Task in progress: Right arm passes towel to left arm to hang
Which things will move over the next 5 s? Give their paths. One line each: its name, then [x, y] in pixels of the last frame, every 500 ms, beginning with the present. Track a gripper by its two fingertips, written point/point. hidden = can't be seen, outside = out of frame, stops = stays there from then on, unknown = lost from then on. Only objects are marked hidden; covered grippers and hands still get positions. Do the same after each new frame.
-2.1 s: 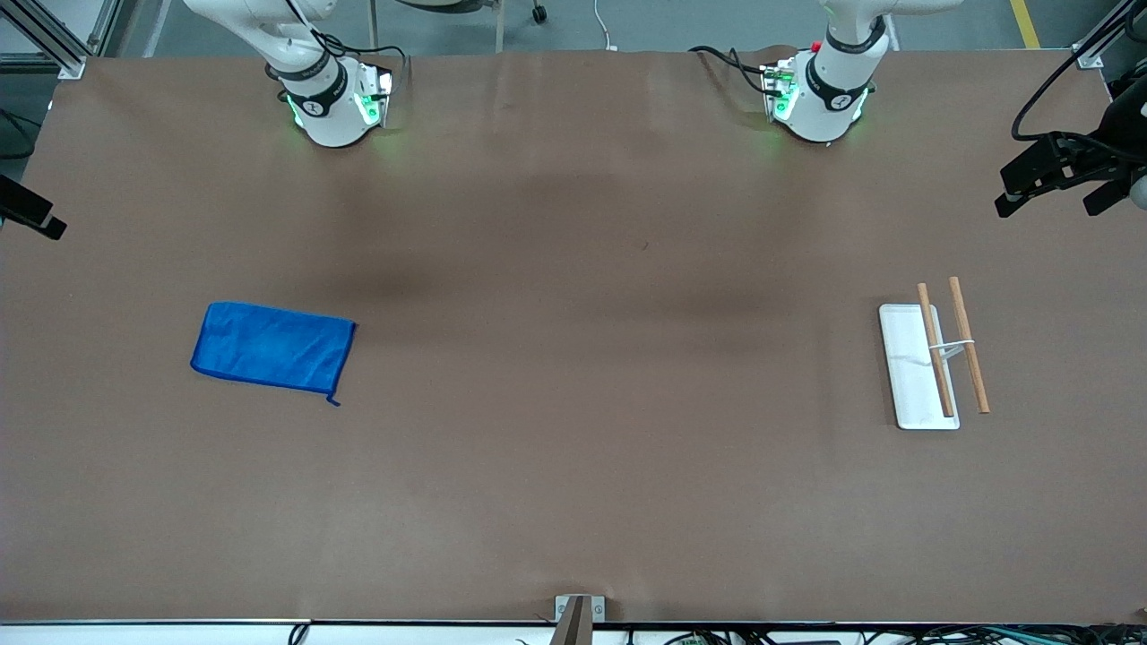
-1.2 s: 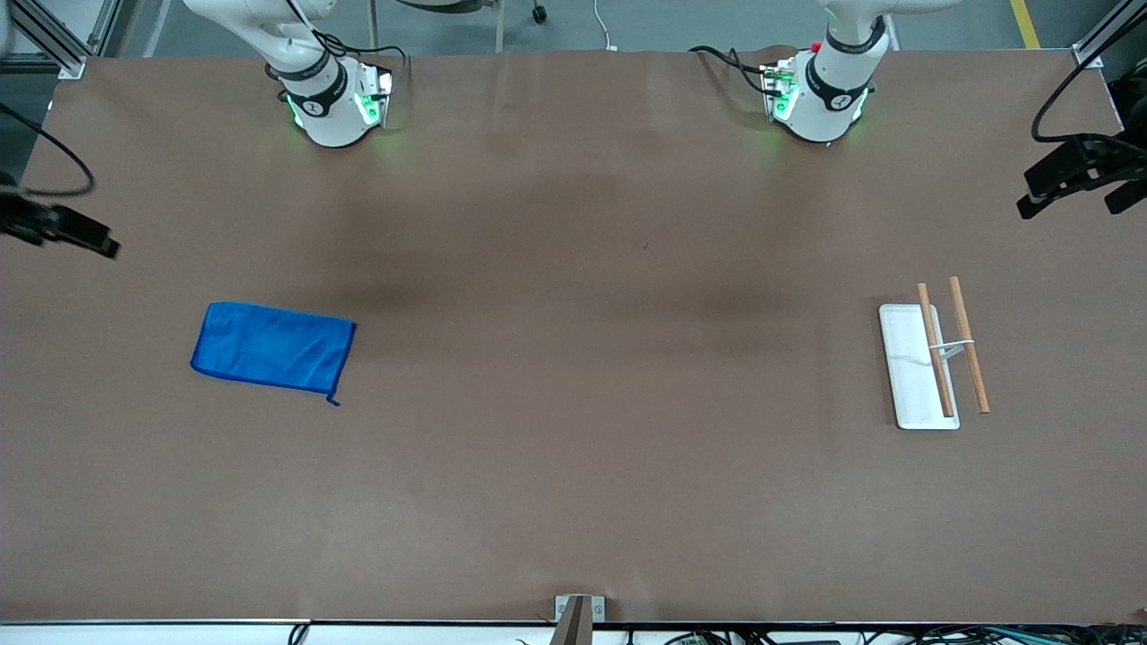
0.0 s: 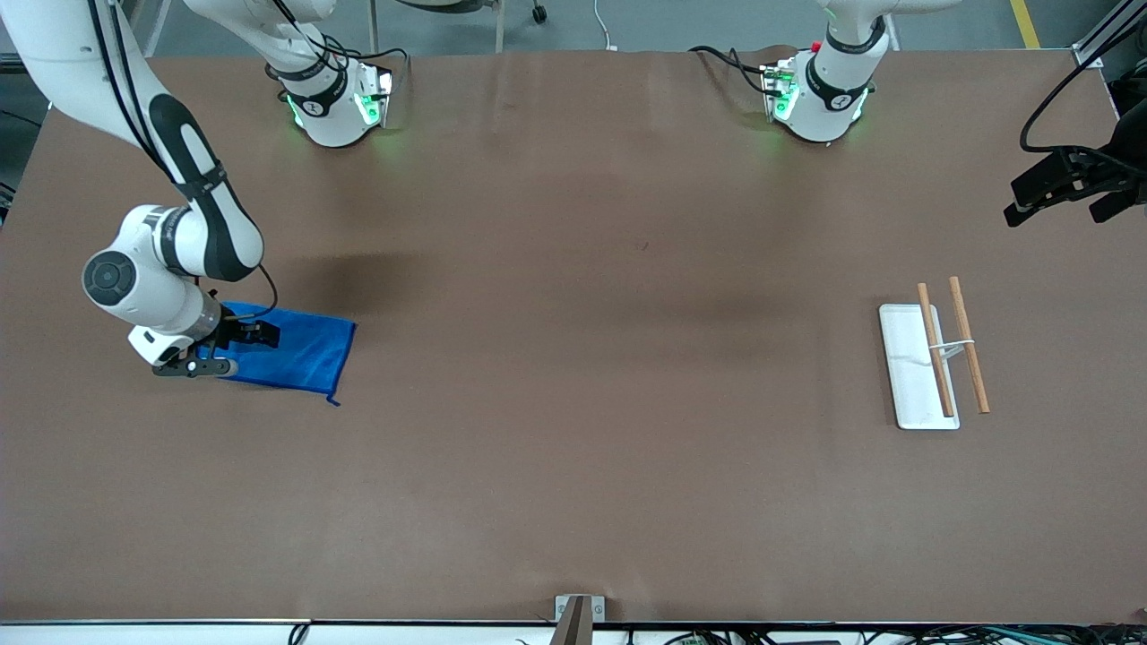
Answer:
blue towel: [274, 348] [278, 348] [288, 345] [298, 342] [331, 334] [436, 303] [551, 251] [620, 195] [644, 180] [661, 165] [669, 157]
robot's left gripper: [1010, 221]/[1087, 218] [1015, 221]/[1091, 217] [1015, 221]/[1092, 218] [1015, 222]/[1092, 218] [1014, 222]/[1090, 219] [1006, 221]/[1083, 220] [878, 201]/[936, 220] [771, 168]/[805, 196] [733, 150]/[744, 181] [716, 159]/[710, 189] [688, 168]/[684, 189]
robot's right gripper: [223, 344]/[269, 342] [235, 343]/[277, 341] [252, 345]/[266, 344] [261, 337]/[263, 337] [299, 321]/[301, 320] [430, 289]/[432, 288] [548, 230]/[549, 229] [611, 177]/[611, 176] [642, 155]/[642, 154] [651, 152]/[651, 151] [667, 141]/[666, 140]

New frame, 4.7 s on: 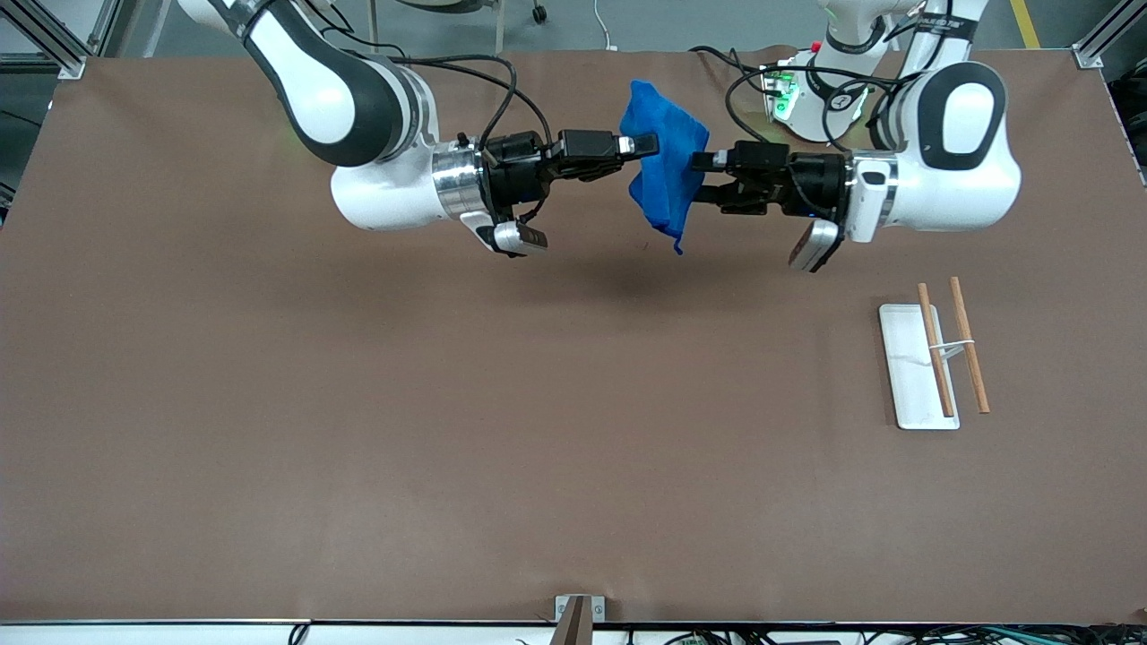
blue towel: [667, 158] [670, 156] [672, 183] [675, 211] [791, 260] [855, 311] [925, 338] [960, 343] [935, 346] stops
robot's left gripper: [692, 163]/[688, 192] [698, 174]/[695, 186] [724, 181]/[724, 181] [726, 182]/[726, 183] [788, 213]/[788, 214] [895, 279]/[896, 279] [1002, 312]/[1002, 312] [1064, 318]/[1068, 321] [1090, 317]/[1122, 327] [1069, 305]/[1134, 319] [1025, 251]/[1099, 261]
robot's right gripper: [661, 144]/[661, 142] [668, 140]/[668, 139] [668, 141]/[668, 140] [653, 173]/[653, 164] [522, 285]/[538, 268] [352, 351]/[391, 347] [161, 347]/[214, 353] [27, 256]/[93, 268] outside/[65, 229] outside/[56, 227] outside/[46, 226]

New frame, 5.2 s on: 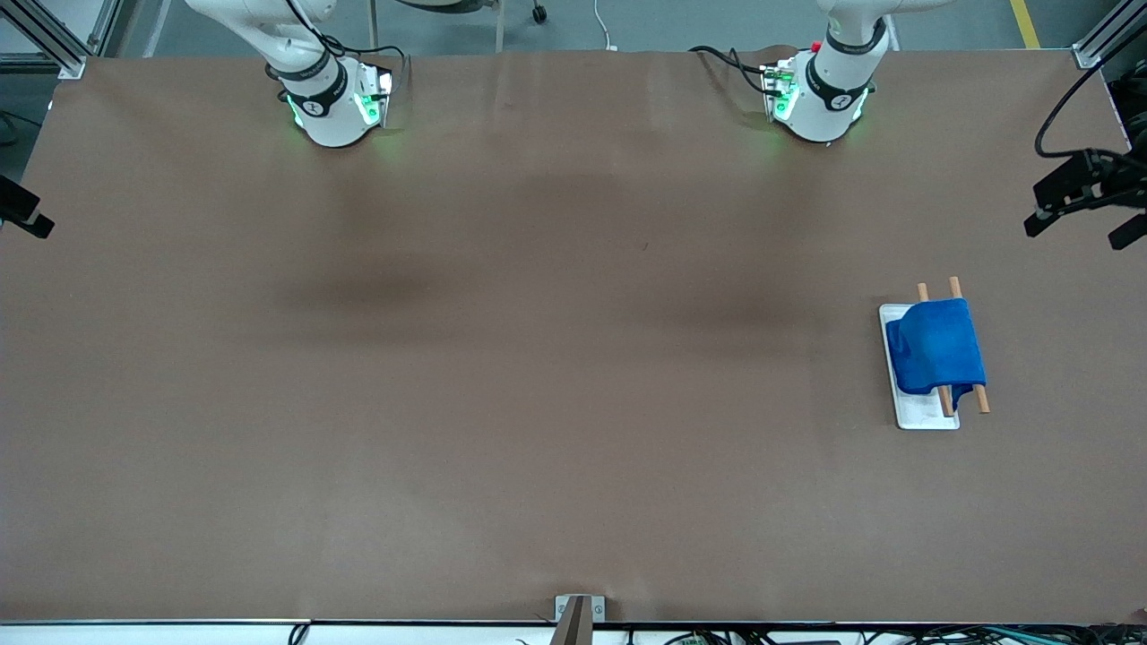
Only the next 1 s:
robot's left gripper: [1029, 232]/[1107, 244] [1040, 211]/[1126, 218] [1047, 196]/[1133, 200]

